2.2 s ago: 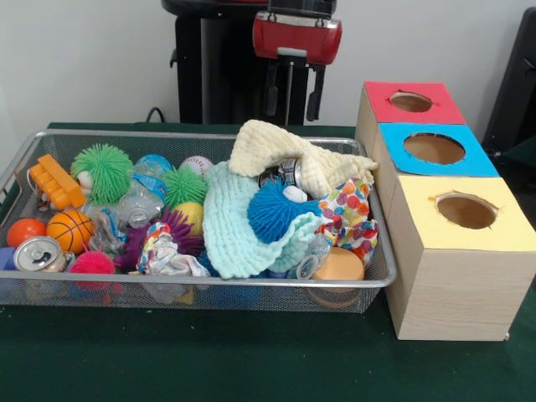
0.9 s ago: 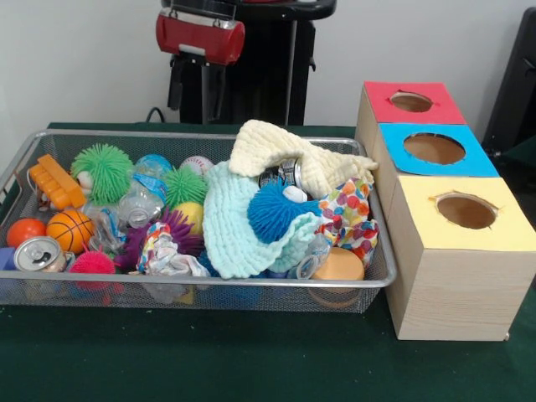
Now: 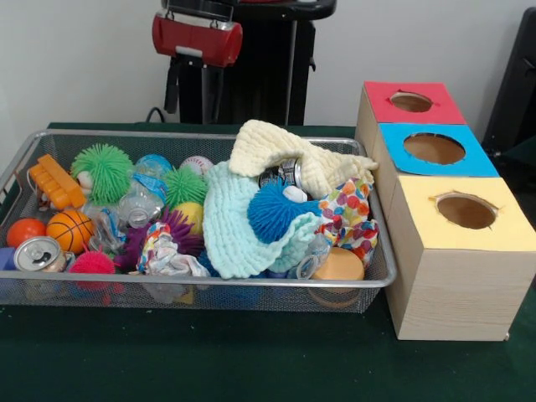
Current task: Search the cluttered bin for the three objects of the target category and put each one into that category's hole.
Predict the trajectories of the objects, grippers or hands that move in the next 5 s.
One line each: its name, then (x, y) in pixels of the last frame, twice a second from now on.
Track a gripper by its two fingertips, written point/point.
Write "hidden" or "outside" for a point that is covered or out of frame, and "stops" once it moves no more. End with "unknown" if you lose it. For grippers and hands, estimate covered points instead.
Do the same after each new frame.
orange toy brick: (57, 183) (57, 183) (57, 183) (57, 183) (57, 183) (57, 183) (57, 183) (55, 181) (50, 180) (48, 179) (48, 174)
gripper: (200, 118)/(170, 111) (199, 126)/(170, 120) (154, 131)/(125, 124) (128, 139)/(100, 132) (131, 145)/(102, 138) (121, 172)/(91, 165) (104, 182)/(76, 176) (100, 185)/(73, 180) (84, 183)/(57, 179) (79, 187)/(51, 183) (79, 183)/(51, 179)

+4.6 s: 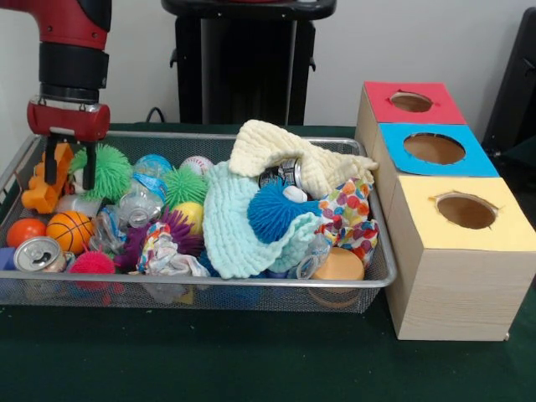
orange toy brick: (48, 178) (48, 173) (46, 171) (42, 169) (42, 170) (40, 168) (40, 169) (40, 172) stops
gripper: (77, 186)/(49, 182) (79, 179)/(51, 174) (73, 171)/(45, 165) (58, 158)/(31, 151) (78, 160)/(53, 153) (90, 171)/(65, 166) (72, 168)/(72, 168) (70, 164)/(70, 164) (77, 139)/(77, 139) (97, 118)/(92, 117) (115, 124)/(87, 115)

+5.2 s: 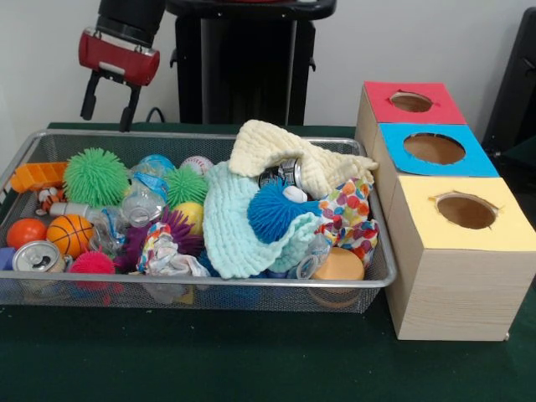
green puffer ball with eyes: (95, 178) (95, 178) (95, 178) (95, 178) (95, 178) (93, 177) (89, 179) (89, 179) (88, 181) (86, 183) (84, 185)
grey plastic bottle: (80, 212) (80, 212) (80, 212) (80, 212) (80, 212) (80, 211) (77, 212) (76, 213) (74, 213) (71, 214) (66, 215)
gripper: (113, 126)/(85, 116) (104, 132)/(75, 123) (109, 139)/(80, 131) (109, 157)/(80, 150) (103, 180)/(76, 173) (91, 189)/(64, 183) (83, 196)/(56, 190) (84, 197)/(57, 192) (83, 199)/(56, 195) (81, 205)/(54, 200) (73, 207)/(53, 203)

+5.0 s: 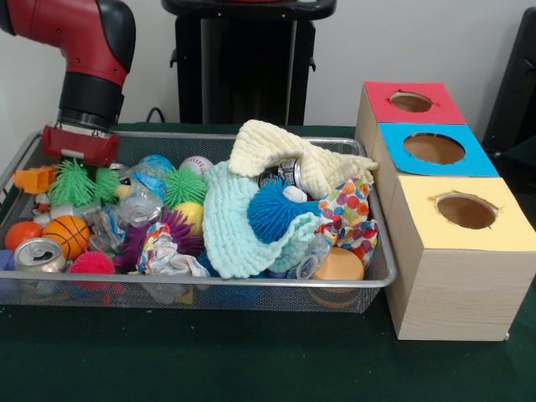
green puffer ball with eyes: (84, 185) (82, 186) (83, 180) (94, 153) (133, 121) (183, 107) (207, 100) (237, 96) (269, 95) (278, 99) (278, 100)
orange toy brick: (39, 179) (38, 179) (37, 173) (38, 162) (50, 181) (53, 186) stops
small plush tiger: (46, 200) (46, 199) (47, 195) (64, 181) (99, 146) (146, 131) (169, 125) (198, 124) (234, 130) (257, 151) (257, 151)
gripper: (73, 207)/(53, 203) (58, 205)/(57, 205) (59, 201)/(59, 201) (72, 166)/(71, 166) (112, 127)/(111, 127) (164, 116)/(163, 116) (189, 110)/(188, 110) (216, 105)/(215, 105) (253, 106)/(253, 106) (261, 110)/(260, 110) (261, 111)/(260, 110)

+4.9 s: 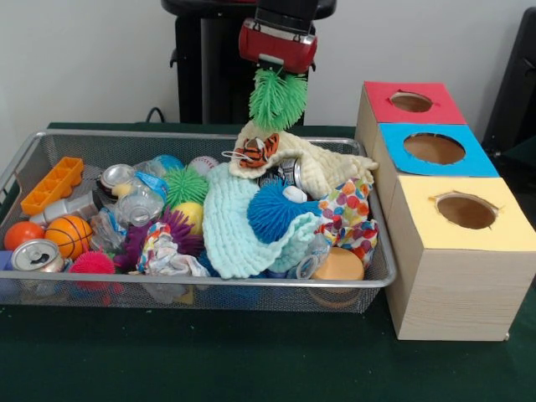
green puffer ball with eyes: (278, 100) (276, 100) (266, 99) (236, 99) (220, 118) (214, 149) stops
gripper: (261, 110)/(260, 110) (261, 110)/(260, 110) (248, 109)/(248, 109) (219, 107)/(218, 107) (214, 117)/(190, 109) (228, 115)/(202, 107) (234, 110)/(206, 103) (245, 110)/(218, 103) (267, 121)/(240, 114) (279, 135)/(253, 129) (276, 148)/(251, 142)

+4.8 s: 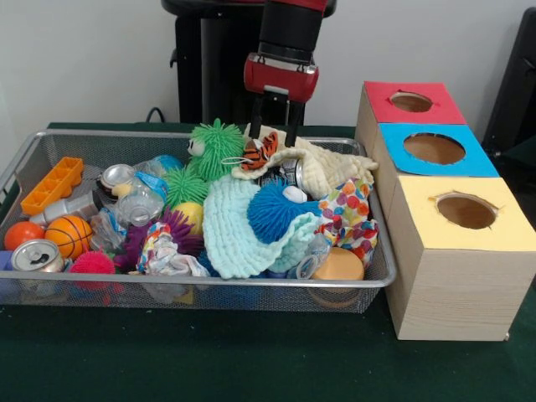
gripper: (279, 144)/(253, 138) (269, 151)/(244, 145) (255, 153)/(241, 150) (249, 153)/(249, 153) (267, 144)/(267, 144) (288, 135)/(288, 135) (298, 132)/(298, 132) (310, 135)/(284, 129) (298, 131)/(271, 124) (275, 119)/(249, 111) (269, 115)/(243, 107)

